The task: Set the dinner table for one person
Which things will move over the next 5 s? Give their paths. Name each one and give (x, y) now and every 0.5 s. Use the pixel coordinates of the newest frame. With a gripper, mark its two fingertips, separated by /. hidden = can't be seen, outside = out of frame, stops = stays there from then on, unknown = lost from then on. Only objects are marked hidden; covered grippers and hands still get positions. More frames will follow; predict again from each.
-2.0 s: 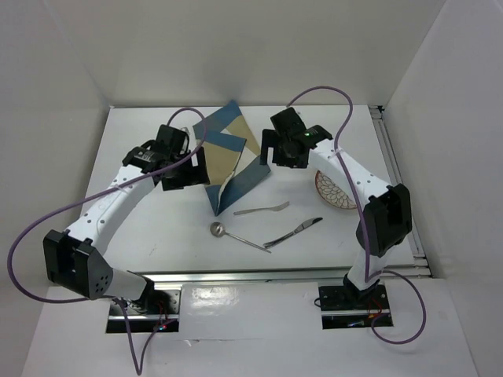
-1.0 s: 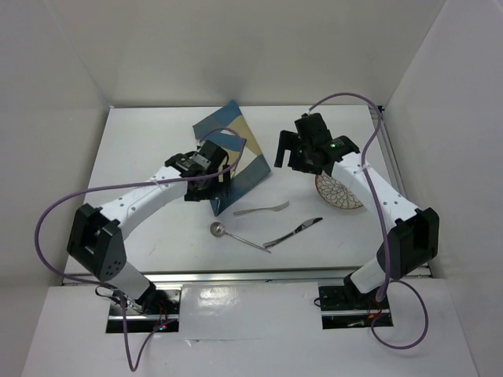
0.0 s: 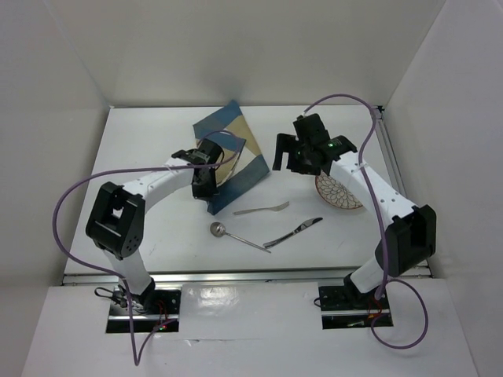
blue and tan placemat: (230, 156) (225, 152) (210, 160) (205, 165) (202, 161) (199, 155) (209, 115) (203, 107) (198, 126) (216, 100) (220, 139)
robot's left gripper: (209, 200)/(209, 200) (196, 179)/(196, 179) (188, 124)/(188, 124) (188, 126)/(188, 126) (193, 116)/(193, 116) (189, 109)/(189, 109) (167, 70)/(167, 70) (130, 80)/(130, 80) (127, 78)/(127, 78) (151, 80)/(151, 80) (154, 144)/(156, 141)
robot's right gripper: (275, 167)/(300, 171) (263, 167)/(287, 169) (237, 180)/(259, 181) (230, 195)/(251, 196) (219, 202)/(241, 197) (227, 200)/(227, 200) (253, 92)/(253, 92) (253, 88)/(253, 88) (253, 94)/(253, 94) (260, 80)/(260, 80) (252, 138)/(260, 133)

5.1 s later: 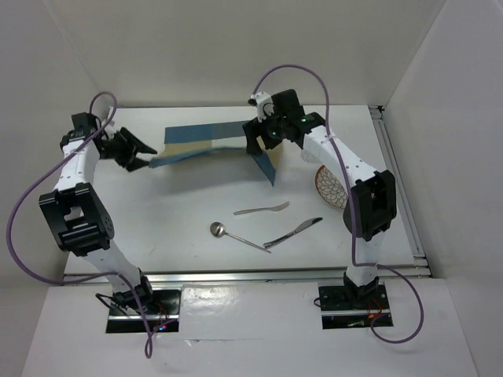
blue and tan placemat: (220, 145) (229, 163) (229, 163) (232, 168) (233, 172) (234, 176) stops
clear drinking glass: (313, 147) hidden (313, 147) (313, 147) (313, 147) (313, 147) (313, 147) hidden (313, 147) (307, 144) (292, 137)
metal fork: (263, 209) (263, 209) (263, 209) (263, 210) (263, 213) (263, 218) stops
robot's left gripper: (149, 162)/(156, 151) (158, 161)/(158, 161) (186, 180)/(186, 180) (186, 189)/(186, 189) (187, 194)/(187, 194) (185, 199)/(185, 199) (184, 199)/(184, 199) (181, 164)/(188, 161) (186, 168)/(196, 164) stops
robot's right gripper: (247, 151)/(263, 139) (255, 163)/(256, 163) (269, 178)/(269, 178) (278, 191)/(278, 191) (280, 198)/(280, 198) (281, 204)/(281, 204) (286, 211)/(286, 211) (298, 143)/(318, 151) (315, 142)/(331, 151) (324, 149)/(325, 149) (295, 129)/(295, 129)

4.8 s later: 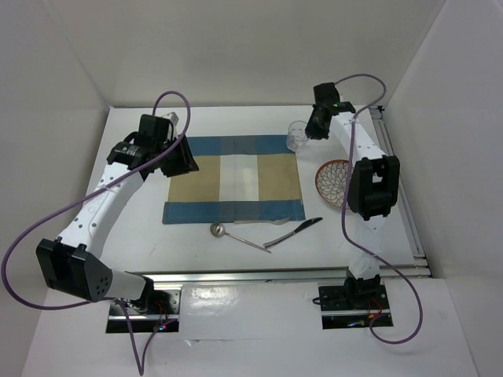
clear drinking glass: (297, 137) (282, 138) stops
patterned plate with orange rim: (344, 185) (344, 185) (344, 185) (344, 185) (344, 185) (344, 185) (340, 180) (338, 170) (272, 174) (238, 174) (235, 172)
robot's left gripper: (188, 171)/(198, 168) (189, 172)/(199, 169) (188, 173)/(198, 170) (185, 170)/(195, 167) (186, 169)/(196, 167) (187, 171)/(197, 169) (189, 176)/(199, 174) (187, 177)/(198, 176) (167, 172)/(179, 168) (160, 178)/(171, 173) (163, 181)/(173, 176)
robot's right gripper: (309, 137)/(310, 137) (287, 136)/(288, 136) (289, 139)/(292, 139) (311, 126)/(329, 135) (344, 195)/(357, 211) (345, 199)/(355, 217) (346, 205)/(348, 208) (352, 198)/(353, 199) (293, 180)/(294, 181) (259, 180)/(260, 181) (248, 174)/(259, 183)

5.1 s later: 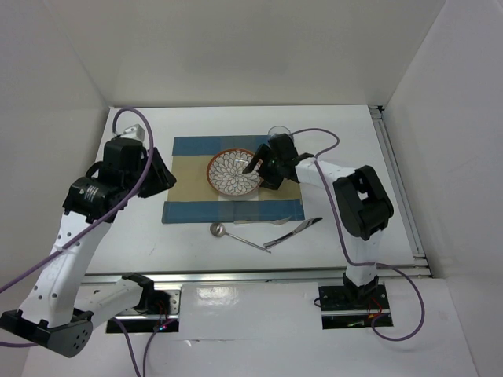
metal spoon: (237, 237) (237, 237) (237, 237) (236, 238) (244, 223) (274, 192) (276, 184) stops
robot's left gripper: (162, 183)/(175, 178) (162, 189)/(174, 184) (158, 185)/(171, 180) (158, 182)/(171, 177) (156, 175)/(169, 170) (167, 174)/(180, 171) (169, 179)/(182, 176) (182, 196)/(194, 195) (193, 205)/(205, 206) (195, 200)/(207, 201) (194, 200)/(206, 200)
robot's right gripper: (244, 172)/(260, 184) (227, 199)/(244, 194) (231, 244)/(243, 233) (235, 241)/(236, 239) (245, 218)/(247, 217) (276, 190)/(278, 190) (276, 184)/(278, 184) (272, 182)/(281, 184) (268, 199)/(281, 200) (254, 219)/(265, 227) (251, 216)/(260, 224)

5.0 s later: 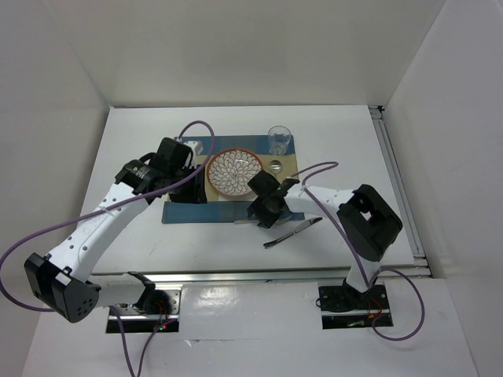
metal fork: (263, 221) (263, 222) (271, 204) (278, 185) (284, 167) (260, 161) (236, 155) (207, 157) (200, 172) (196, 181) (196, 181)
robot's left gripper: (194, 200)/(206, 200) (194, 200)/(206, 200) (194, 199)/(207, 200) (195, 199)/(207, 200) (193, 199)/(206, 200) (192, 199)/(204, 200) (190, 200)/(203, 201) (162, 178)/(176, 174) (162, 182)/(176, 178) (163, 183)/(177, 180) (169, 187)/(182, 184)
robot's right gripper: (251, 216)/(260, 224) (259, 223)/(261, 225) (263, 232)/(264, 233) (267, 225)/(267, 226) (285, 169)/(286, 169) (286, 182)/(286, 182) (280, 183)/(281, 183) (195, 172)/(195, 172) (188, 182)/(194, 183) (193, 176)/(201, 176) (272, 234)/(293, 241)

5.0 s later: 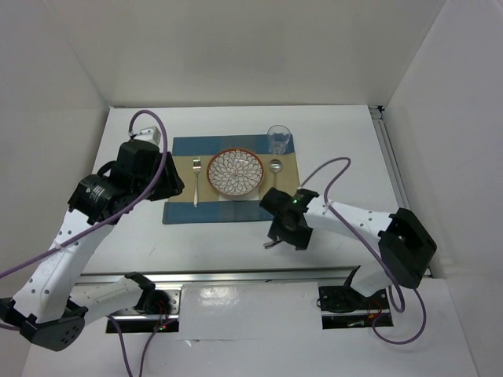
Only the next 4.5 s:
metal table knife: (294, 232) (294, 232) (294, 232) (294, 225) (295, 216) (286, 186) (286, 179) (285, 183) stops
robot's right gripper: (276, 239)/(296, 247) (283, 238)/(295, 246) (282, 234)/(291, 241) (287, 237)/(289, 239) (294, 222)/(297, 224) (285, 191)/(288, 191) (283, 185)/(287, 185) (283, 188)/(287, 188) (280, 191)/(291, 190) (287, 170)/(310, 174)

